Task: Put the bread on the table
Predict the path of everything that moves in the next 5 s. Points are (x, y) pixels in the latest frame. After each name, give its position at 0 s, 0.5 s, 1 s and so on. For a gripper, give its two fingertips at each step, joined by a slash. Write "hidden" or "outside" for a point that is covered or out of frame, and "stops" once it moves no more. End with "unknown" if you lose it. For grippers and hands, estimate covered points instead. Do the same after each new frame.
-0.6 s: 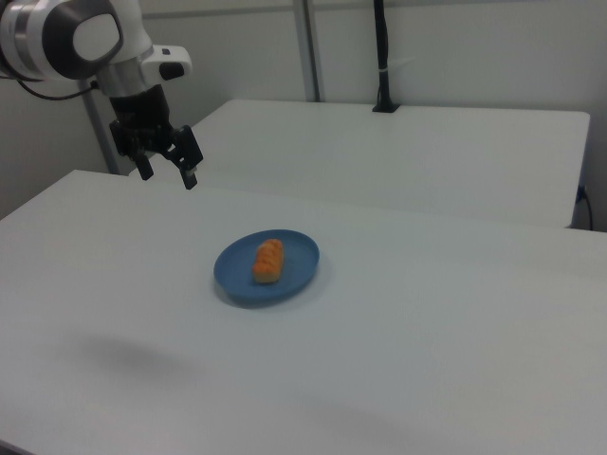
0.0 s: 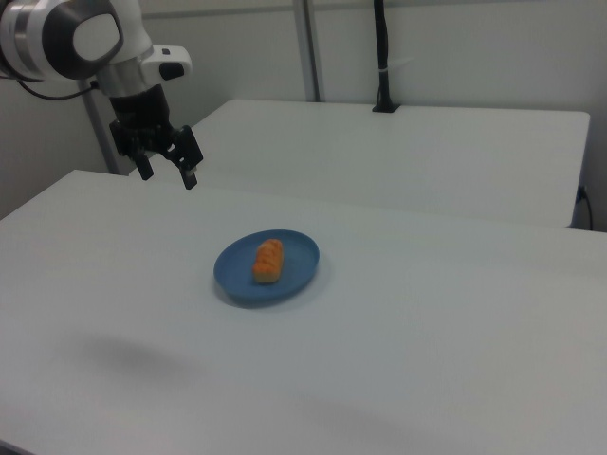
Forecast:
golden bread loaf: (268, 261) (268, 261) (268, 261) (268, 261) (268, 261) (268, 261) (268, 260) (267, 258) (273, 244) (290, 226) (347, 238)
gripper: (190, 185)/(150, 177) (186, 186)/(146, 179) (205, 196)/(164, 190) (249, 203)/(208, 200) (273, 234)/(233, 231) (282, 257)/(244, 255) (283, 267)/(246, 265) (276, 268)/(256, 267) (275, 246)/(256, 246) (298, 229)/(278, 228) (361, 222)/(339, 220)

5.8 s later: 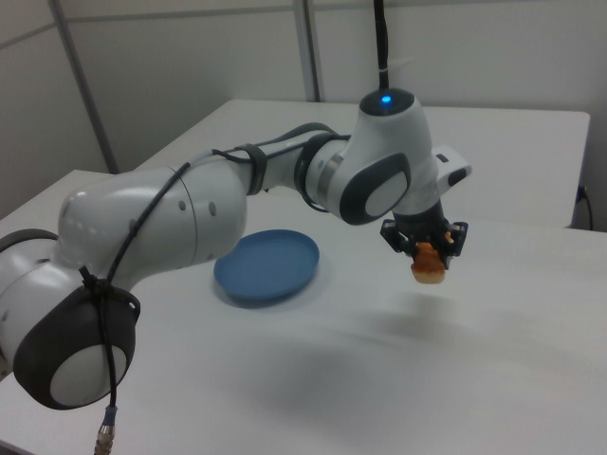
golden bread loaf: (433, 256) (446, 269) (460, 283) (471, 294) stops
gripper: (445, 265)/(420, 263) (455, 282)/(430, 280) (470, 295)/(445, 294) (486, 301)/(457, 301) (492, 292)/(444, 292) (476, 223)/(426, 225) (347, 185)/(302, 177) (197, 180)/(159, 165) (154, 174)/(114, 161) (182, 174)/(137, 165) (192, 174)/(145, 167)

